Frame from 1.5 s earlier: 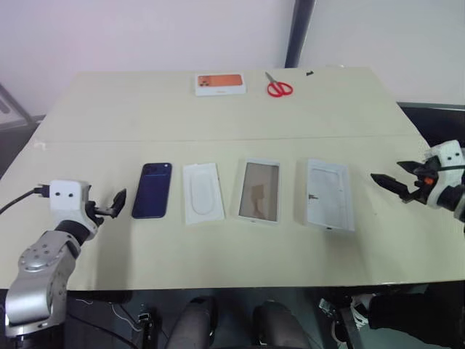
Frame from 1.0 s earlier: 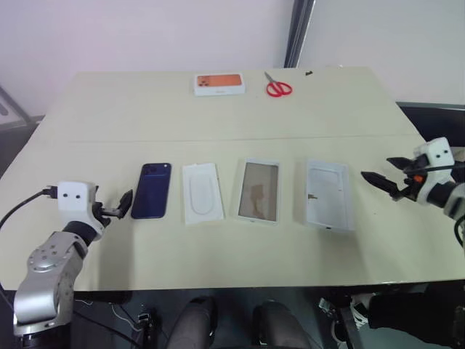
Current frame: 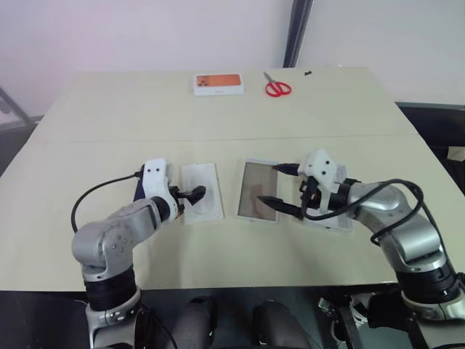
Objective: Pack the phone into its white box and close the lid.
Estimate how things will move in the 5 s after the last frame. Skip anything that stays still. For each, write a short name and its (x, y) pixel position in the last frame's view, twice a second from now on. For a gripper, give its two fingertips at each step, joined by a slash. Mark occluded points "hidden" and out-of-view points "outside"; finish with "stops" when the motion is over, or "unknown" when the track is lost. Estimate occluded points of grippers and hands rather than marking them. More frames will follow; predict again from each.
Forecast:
white insert tray: (203, 193) (206, 193) (209, 193) (226, 191) (252, 191) (258, 191) (257, 190) (256, 189) (256, 189) (255, 189) (240, 192)
white box base with brown interior: (259, 191) (259, 191) (259, 191) (259, 191) (259, 191) (258, 191) (258, 191) (256, 190) (256, 190) (255, 190) (240, 193)
left gripper: (205, 188)/(183, 209) (201, 189)/(192, 203) (198, 190)/(201, 197) (215, 185)/(217, 190) (243, 182)/(243, 186) (237, 183)/(237, 192) (209, 191)/(217, 204) (194, 197)/(207, 213) (193, 205)/(205, 222) (194, 208)/(205, 227) (185, 209)/(196, 226)
right gripper: (257, 197)/(272, 167) (260, 202)/(271, 169) (262, 207)/(271, 172) (271, 202)/(281, 168) (283, 197)/(295, 164) (275, 191)/(285, 168) (258, 186)/(264, 175) (246, 188)/(250, 183) (246, 217)/(249, 202) (248, 222)/(250, 214) (235, 224)/(236, 219)

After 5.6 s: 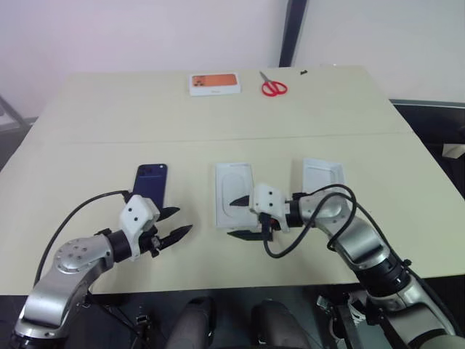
dark blue phone: (150, 191) (150, 191) (154, 192) (170, 193) (183, 193) (183, 191) (180, 193) (184, 191) (192, 188) (226, 183) (235, 191)
left gripper: (180, 209)/(193, 225) (156, 190)/(126, 212) (147, 186)/(129, 202) (178, 185)/(157, 200) (189, 188)/(172, 198) (193, 185)/(182, 195) (187, 182)/(175, 193) (182, 185)/(177, 191) (186, 184)/(185, 188) (220, 179)/(218, 183) (229, 186)/(226, 190)
right gripper: (227, 233)/(229, 204) (203, 179)/(204, 176) (188, 184)/(189, 182) (185, 191)/(187, 188) (192, 190)/(193, 188) (191, 191)/(193, 188) (189, 191)/(190, 188) (201, 185)/(202, 182) (219, 178)/(221, 175) (257, 184)/(258, 181) (267, 197)/(268, 194)

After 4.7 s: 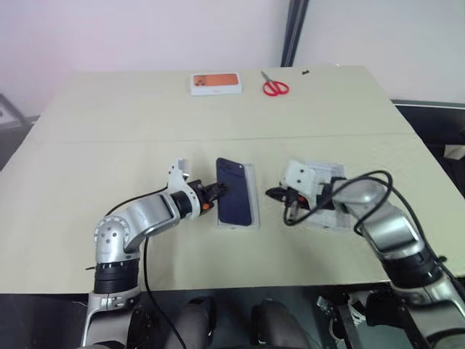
dark blue phone: (234, 191) (236, 190) (240, 191) (240, 193) (240, 195) (240, 195) (260, 197) (281, 203) (288, 206) stops
white box base with brown interior: (238, 196) (240, 196) (240, 196) (240, 196) (240, 196) (240, 196) (261, 198) (282, 204) (289, 207) stops
white box lid with blue phone picture: (328, 195) (328, 195) (328, 195) (328, 195) (328, 195) (328, 195) (331, 196) (336, 196) (339, 194) (321, 186) (289, 174)
left gripper: (227, 187)/(225, 191) (230, 185)/(228, 190) (234, 185)/(231, 189) (235, 181)/(231, 185) (201, 177)/(199, 180) (211, 199)/(209, 201) (238, 199)/(236, 201) (261, 205)/(259, 208) (261, 204)/(260, 206) (248, 194)/(246, 196) (234, 184)/(232, 186)
right gripper: (265, 193)/(267, 191) (268, 199)/(269, 196) (270, 201)/(271, 198) (270, 201)/(272, 198) (272, 190)/(273, 188) (260, 190)/(262, 188) (279, 195)/(281, 192) (299, 201)/(301, 199) (309, 203)/(318, 190) (297, 195)/(309, 179) (275, 183)/(283, 173)

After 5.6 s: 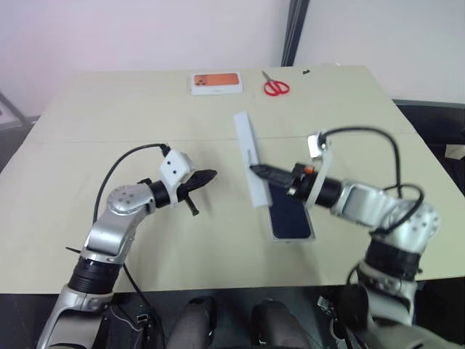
white box lid with blue phone picture: (252, 159) (258, 187) (272, 195) (286, 204) (287, 204) (292, 203) (296, 204) stops
left gripper: (217, 172)/(216, 174) (226, 177)/(224, 179) (233, 187)/(232, 190) (241, 198)/(240, 200) (260, 208)/(258, 210) (267, 203)/(266, 205) (271, 200)/(270, 202) (270, 196)/(268, 198) (276, 177)/(275, 179) (249, 178)/(248, 181) (189, 174)/(188, 176)
right gripper: (249, 168)/(252, 166) (261, 186)/(264, 184) (285, 189)/(287, 187) (309, 192)/(310, 190) (307, 196)/(308, 193) (310, 194)/(312, 192) (314, 196)/(315, 193) (318, 194)/(319, 192) (307, 219)/(309, 217) (314, 199)/(316, 197) (331, 166)/(333, 164)

